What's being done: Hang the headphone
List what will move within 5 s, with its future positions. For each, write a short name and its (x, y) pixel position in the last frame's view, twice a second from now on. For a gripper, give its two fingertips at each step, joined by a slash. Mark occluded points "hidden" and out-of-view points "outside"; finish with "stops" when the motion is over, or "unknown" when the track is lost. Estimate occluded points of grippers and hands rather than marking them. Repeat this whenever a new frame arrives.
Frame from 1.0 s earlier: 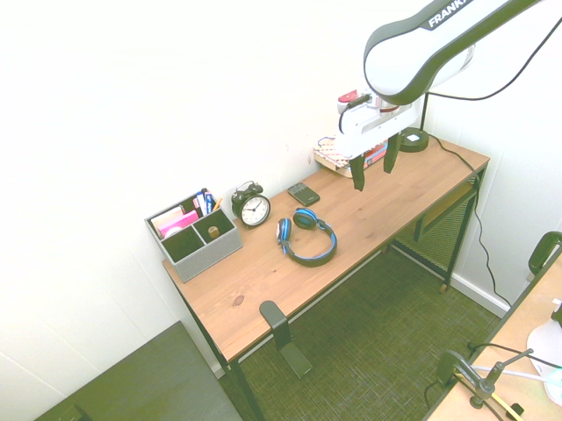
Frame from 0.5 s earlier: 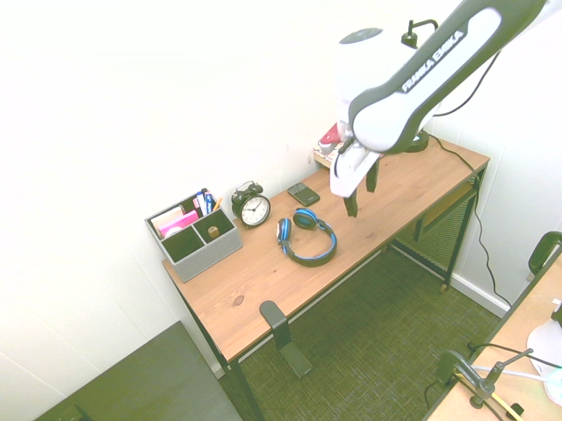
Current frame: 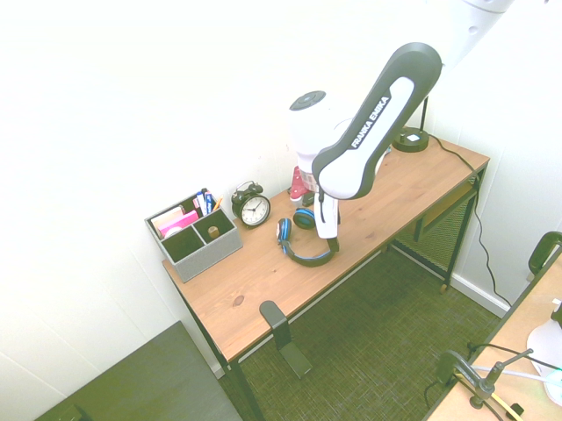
black and blue headphones: (306, 237) (306, 237) (306, 237) (307, 238) (308, 232) (307, 214) (339, 201) (348, 272) (335, 325) (322, 342) (317, 352)
robot gripper: (335, 252)/(337, 224) (320, 266)/(312, 238) (316, 276)/(305, 250) (317, 274)/(309, 256) (314, 263)/(312, 256) (307, 243)/(306, 236) (321, 233)/(326, 227) (318, 302)/(323, 296) (305, 347)/(309, 341) (292, 361)/(297, 356) (287, 370)/(295, 362)

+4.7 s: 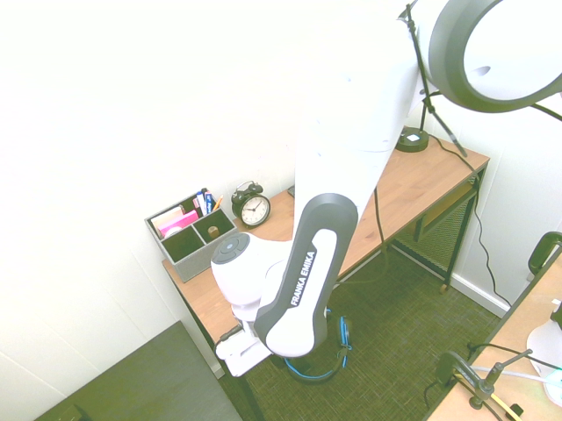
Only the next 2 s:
black and blue headphones: (318, 346) (316, 355) (308, 370) (294, 384) (302, 372)
robot gripper: (288, 365)/(292, 360) (287, 372)/(297, 363) (283, 376)/(301, 359) (287, 323)/(311, 297) (306, 221)/(328, 194)

